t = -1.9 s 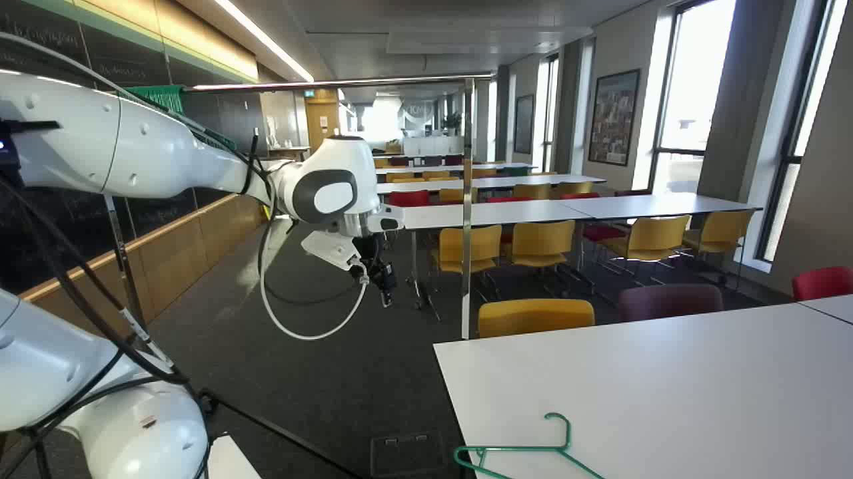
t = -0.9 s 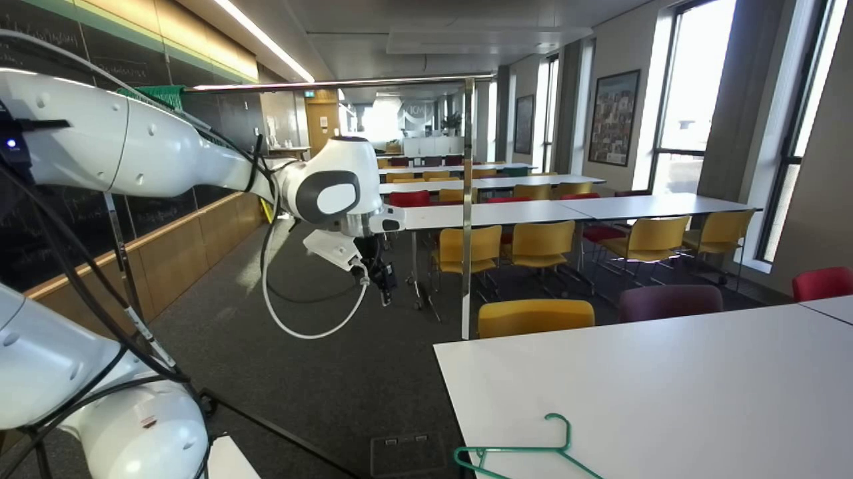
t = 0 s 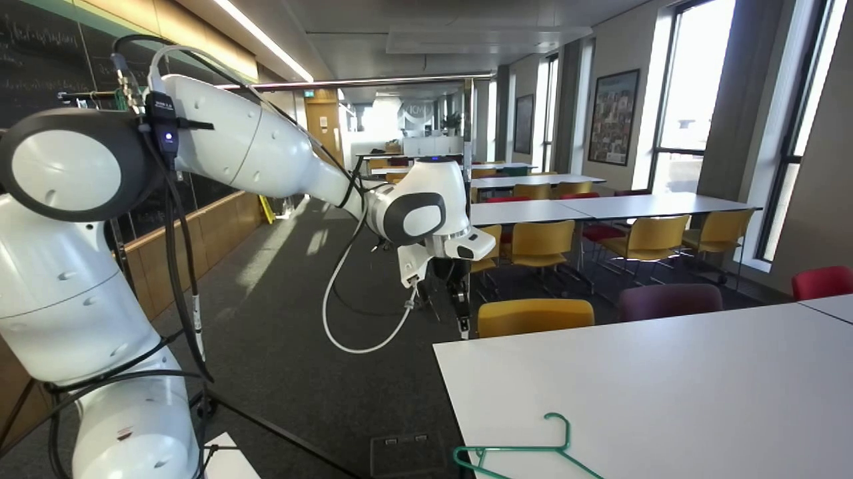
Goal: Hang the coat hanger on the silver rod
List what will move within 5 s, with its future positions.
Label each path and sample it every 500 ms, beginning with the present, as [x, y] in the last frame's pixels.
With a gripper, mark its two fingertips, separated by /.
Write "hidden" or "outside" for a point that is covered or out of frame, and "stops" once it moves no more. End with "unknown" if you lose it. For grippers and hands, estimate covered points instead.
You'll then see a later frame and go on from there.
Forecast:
gripper: [466, 328]/[456, 305] [467, 331]/[460, 307] [485, 364]/[483, 339] [515, 413]/[522, 384] [521, 415]/[528, 386] [524, 430]/[530, 400] [537, 467]/[542, 432] outside/[562, 460] outside/[571, 471] outside/[567, 472] outside/[556, 472]

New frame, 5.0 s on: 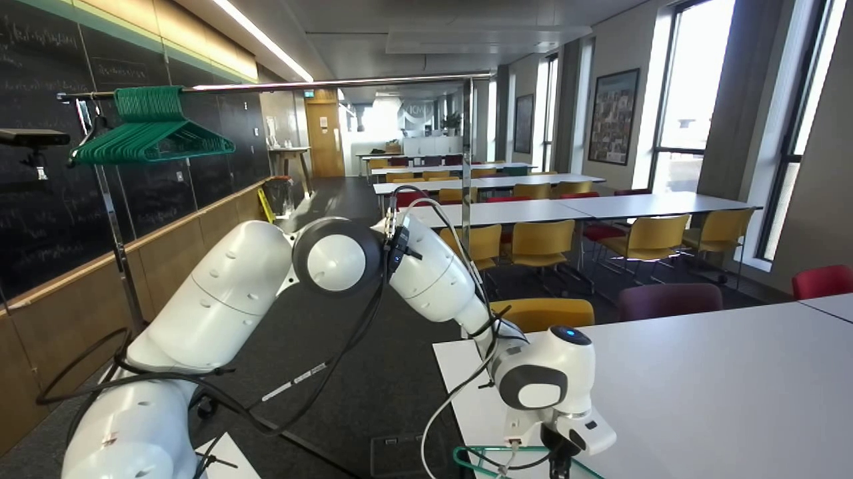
green plastic coat hanger: [549, 466] [549, 466] [549, 466] [549, 471] [569, 453] [572, 404] [545, 347] [533, 300] [523, 252] [492, 221] [473, 209]
gripper: outside/[556, 472] outside/[555, 476] outside outside outside [575, 434]/[576, 430] [531, 370]/[531, 366] [511, 329]/[512, 325] [512, 278]/[512, 275] [482, 246]/[483, 243] [465, 239]/[465, 236]

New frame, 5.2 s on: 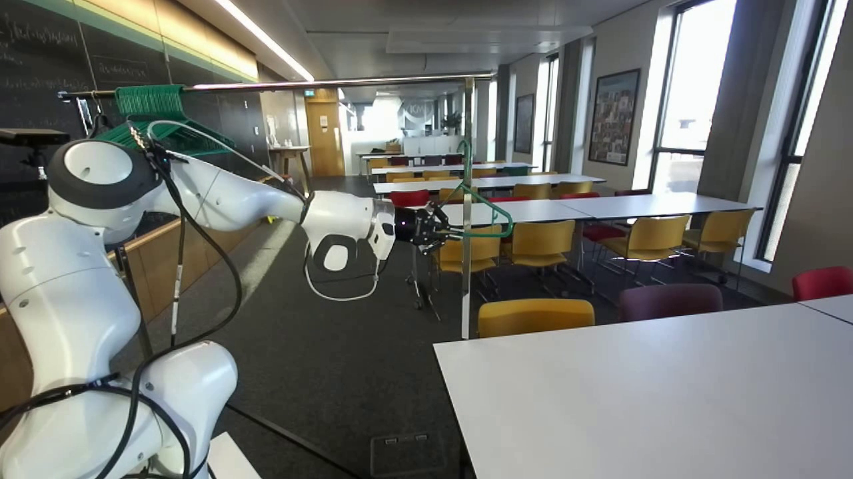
green plastic coat hanger: [469, 206] [458, 197] [455, 185] [450, 145] [468, 128] [462, 119] [438, 106] [433, 108] [434, 110] [432, 117] [429, 125]
gripper: [462, 235]/[462, 232] [455, 227]/[456, 223] [454, 227]/[455, 223] [451, 171]/[451, 167] [482, 161]/[482, 157] [475, 146]/[474, 142] [445, 132]/[444, 129] [435, 132]/[434, 129] [438, 136]/[438, 133] [438, 132]/[438, 129] [439, 144]/[438, 142]

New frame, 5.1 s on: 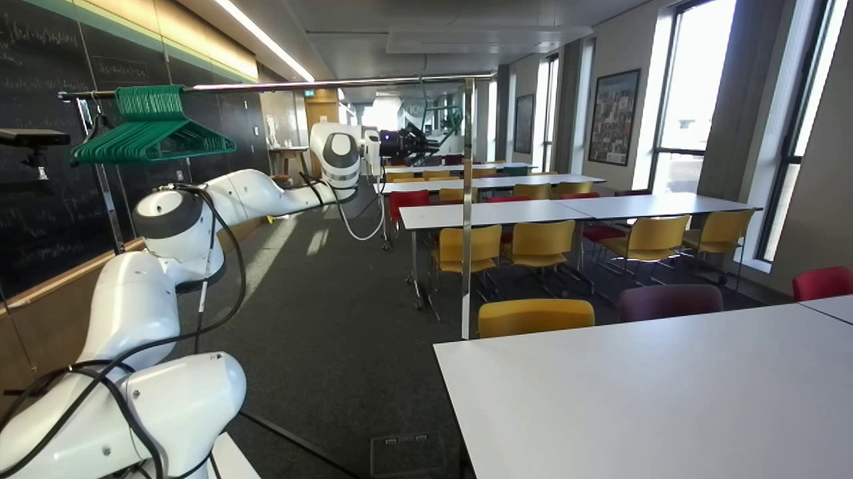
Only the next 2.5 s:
green plastic coat hanger: [428, 128] [417, 126] [407, 127] [413, 130] [410, 128] [417, 129]
gripper: [439, 147]/[439, 144] [435, 154]/[434, 141] [397, 146]/[393, 118] [356, 147]/[354, 117] [330, 147]/[332, 116] [341, 164]/[354, 135]

